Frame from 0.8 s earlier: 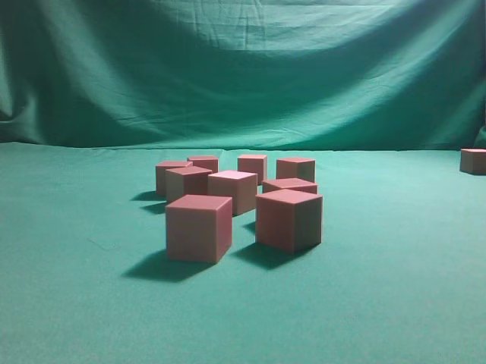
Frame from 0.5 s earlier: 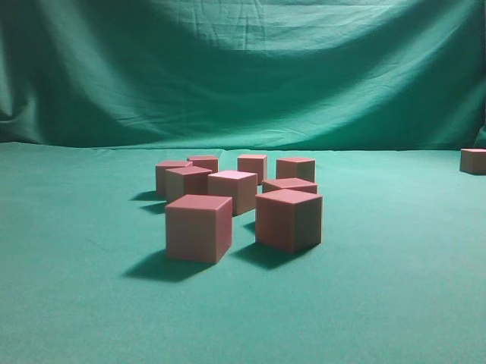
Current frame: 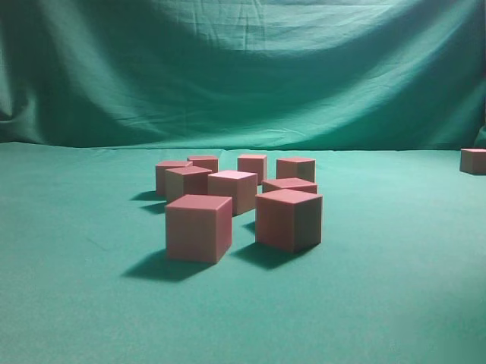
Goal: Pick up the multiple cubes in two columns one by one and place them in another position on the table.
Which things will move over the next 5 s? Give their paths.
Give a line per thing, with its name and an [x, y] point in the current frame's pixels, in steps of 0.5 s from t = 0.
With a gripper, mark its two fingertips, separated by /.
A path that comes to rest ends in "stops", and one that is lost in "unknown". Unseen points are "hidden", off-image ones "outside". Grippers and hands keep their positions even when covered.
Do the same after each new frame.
pink cube: [475, 162] [475, 162] [475, 162] [469, 133] [457, 77] [385, 41] [256, 22] [127, 2] [108, 117] [116, 175] [123, 208]
black robot gripper: outside [475, 127]/[484, 127] [460, 152]/[484, 151] [447, 138]/[481, 136] [437, 87]/[472, 84] outside outside outside [73, 155]/[138, 146] [85, 205]/[146, 191] [92, 237]/[153, 220]

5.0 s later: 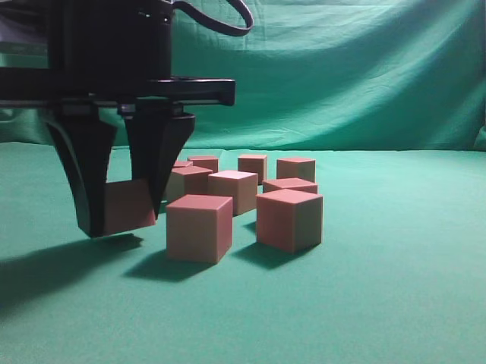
pink cube: [123, 207] [121, 219] stops
black robot gripper: [93, 237]/[153, 220] [82, 235]/[152, 218] [48, 221]/[163, 203] [29, 213]/[170, 194] outside outside outside outside outside outside outside

